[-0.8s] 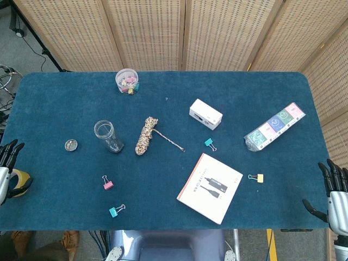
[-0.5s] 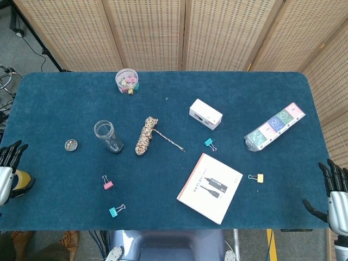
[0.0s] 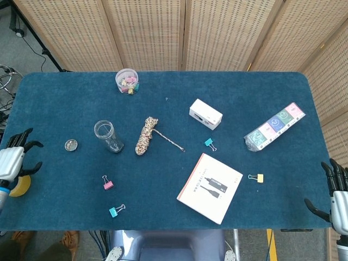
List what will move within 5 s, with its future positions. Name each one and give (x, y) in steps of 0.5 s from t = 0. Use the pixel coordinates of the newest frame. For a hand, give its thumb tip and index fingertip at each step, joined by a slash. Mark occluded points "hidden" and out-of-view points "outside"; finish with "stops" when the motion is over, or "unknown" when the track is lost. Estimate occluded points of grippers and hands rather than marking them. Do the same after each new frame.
small round metal strainer: (71, 145) (71, 145) (71, 145) (71, 145) (71, 145) (71, 145) (70, 145) (67, 141) (72, 131) (91, 123) (101, 125)
left robot hand: (41, 163)/(43, 146) (52, 154)/(52, 143) (60, 148)/(61, 141) (64, 147)/(66, 141) (67, 147)/(68, 143) (69, 147)/(70, 143) (68, 146)/(69, 142) (64, 141)/(65, 138) (69, 131)/(70, 128) (89, 123)/(90, 120) (99, 123)/(100, 120)
right robot hand: (305, 199)/(322, 163) (306, 199)/(324, 162) (308, 198)/(326, 162) (310, 198)/(329, 162) (311, 198)/(330, 162) (311, 198)/(331, 162) (311, 198)/(331, 162) (309, 199)/(328, 162) (308, 199)/(328, 162) (310, 198)/(330, 161) (311, 198)/(331, 161)

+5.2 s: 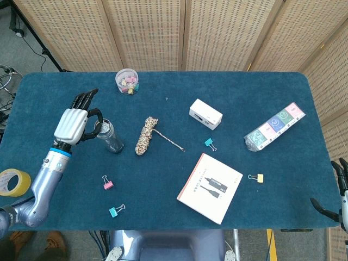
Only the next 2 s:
left robot hand: (100, 125)/(101, 122) (99, 127)/(100, 124) (99, 128)/(101, 125) (95, 127)/(97, 105) (70, 144)/(67, 108)

